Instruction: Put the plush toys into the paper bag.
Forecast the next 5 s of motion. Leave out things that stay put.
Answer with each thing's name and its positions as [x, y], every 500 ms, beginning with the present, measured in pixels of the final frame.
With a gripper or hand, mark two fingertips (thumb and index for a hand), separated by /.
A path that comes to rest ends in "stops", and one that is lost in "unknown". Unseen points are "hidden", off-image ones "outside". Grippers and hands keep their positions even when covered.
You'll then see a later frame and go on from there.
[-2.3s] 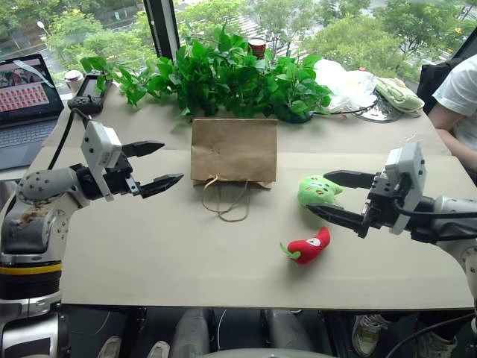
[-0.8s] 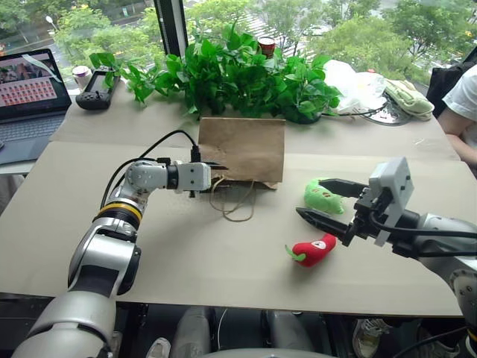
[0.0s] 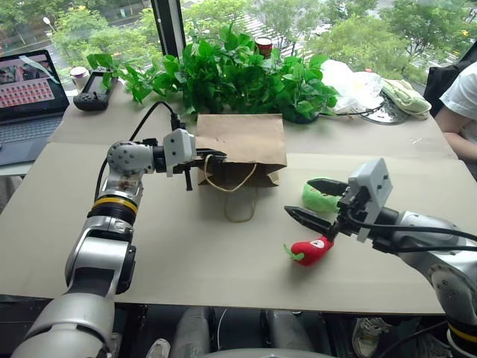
green plush toy: [320, 194] [320, 194] [320, 194] [320, 194] [320, 194] [320, 194] [319, 194] [316, 195] [327, 154] [297, 146] [257, 145]
left gripper: [227, 154]/[227, 158] [229, 144]/[228, 148] [230, 133]/[230, 137] [230, 120]/[230, 124] [231, 122]/[230, 125] [230, 124]/[229, 128] [230, 125]/[229, 128] [230, 125]/[229, 128] [230, 121]/[229, 125] [231, 120]/[230, 124] [236, 121]/[235, 125]
right gripper: [306, 182]/[284, 207] [272, 171]/[255, 191] [258, 172]/[246, 187] [255, 183]/[245, 195] [262, 170]/[254, 177] [324, 166]/[304, 175] [329, 175]/[311, 184] [316, 187]/[305, 195] [323, 152]/[316, 156] [294, 148]/[287, 151] [254, 146]/[248, 150]

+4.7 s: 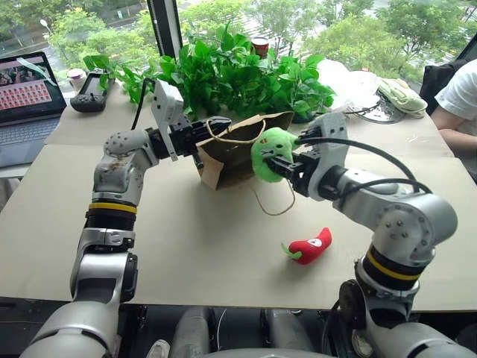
brown paper bag: [244, 150] [240, 145] [234, 145] [231, 149] [234, 155] [238, 161] stops
green plush toy: [274, 154] [247, 139] [265, 145] [248, 144] [246, 154] [244, 165] [244, 167] [244, 167] [244, 167] hidden hidden
red chili plush toy: [309, 248] [309, 248] [309, 248] [309, 248] [309, 248] [309, 248] [310, 250] [306, 247] [285, 224] [260, 203] [241, 194]
left gripper: [231, 120]/[230, 124] [238, 122]/[238, 125] [236, 122]/[236, 125] [240, 127]/[239, 131] [238, 140]/[237, 143] [235, 153]/[234, 156] [233, 160]/[233, 163] [233, 158]/[232, 161] stops
right gripper: [272, 157]/[265, 160] [241, 139]/[236, 143] [261, 144]/[256, 148] [238, 142]/[224, 160] [275, 183]/[265, 210] [311, 224]/[306, 260] [319, 242]/[318, 258] [319, 247]/[319, 254] [303, 227]/[297, 236] [269, 202]/[262, 212] [239, 186]/[231, 198]

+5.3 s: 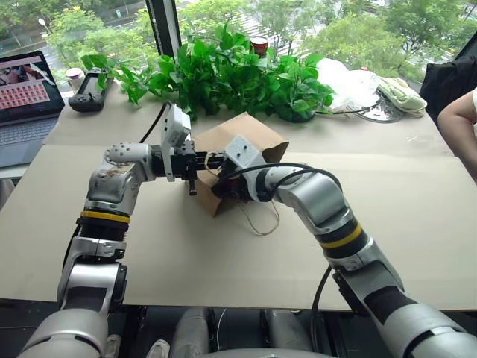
brown paper bag: [238, 162] [238, 162] [238, 163] [237, 163] [237, 158] [242, 158] [246, 163] [246, 165] [245, 165] [248, 164] [244, 165]
green plush toy: hidden [243, 169] [243, 169] [243, 169] [245, 163] [251, 156] [251, 159] [248, 162] [247, 162] [249, 162] hidden
red chili plush toy: [229, 189] [226, 190] [225, 190] [225, 190] [231, 180] [243, 170] [248, 173] [247, 175] [244, 174] hidden [234, 166]
left gripper: [236, 157]/[236, 160] [237, 159]/[237, 162] [238, 159]/[237, 162] [238, 159]/[237, 162] [241, 152]/[240, 155] [243, 147]/[244, 150] [235, 146]/[239, 152] [218, 149]/[228, 158] [204, 165]/[218, 177] [208, 176]/[222, 192] [213, 180]/[231, 198]
right gripper: [221, 177]/[212, 189] [239, 178]/[228, 199] [247, 196]/[241, 217] [248, 205]/[243, 219] [259, 190]/[256, 195] [275, 164]/[272, 168] [275, 153]/[266, 161] [298, 126]/[275, 149] [298, 159]/[283, 178] [269, 177]/[266, 181] [245, 166]/[243, 168]
human hand: outside outside outside outside [6, 192]/[8, 200] outside outside outside [49, 74]/[56, 66] [77, 82]/[86, 75] [83, 78]/[91, 74]

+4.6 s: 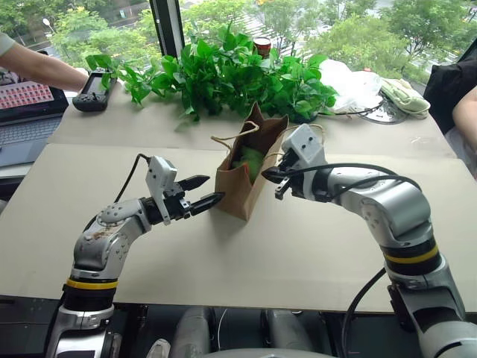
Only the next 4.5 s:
brown paper bag: [249, 164] [242, 165] [240, 162] [244, 159] [244, 159] [238, 156] [236, 172] [243, 200] [245, 205] [245, 205]
green plush toy: [250, 163] hidden hidden hidden hidden hidden hidden [253, 207] stops
red chili plush toy: hidden [234, 166] hidden hidden [235, 160] [223, 155] [216, 169] [223, 194] [223, 200] [223, 200]
left gripper: [210, 177]/[225, 194] [213, 181]/[233, 199] [217, 175]/[238, 191] [226, 172]/[236, 180] [227, 171]/[230, 174] [215, 166]/[218, 169] [208, 177]/[211, 180] [212, 196]/[216, 200] [205, 189]/[217, 213] [190, 163]/[190, 182]
right gripper: [263, 172]/[261, 174] [241, 164]/[238, 166] [230, 164]/[227, 166] [225, 164]/[223, 166] [232, 164]/[230, 166] [284, 162]/[283, 165] [307, 163]/[307, 166] [314, 169]/[313, 171] [316, 173]/[315, 175] [323, 172]/[322, 175]

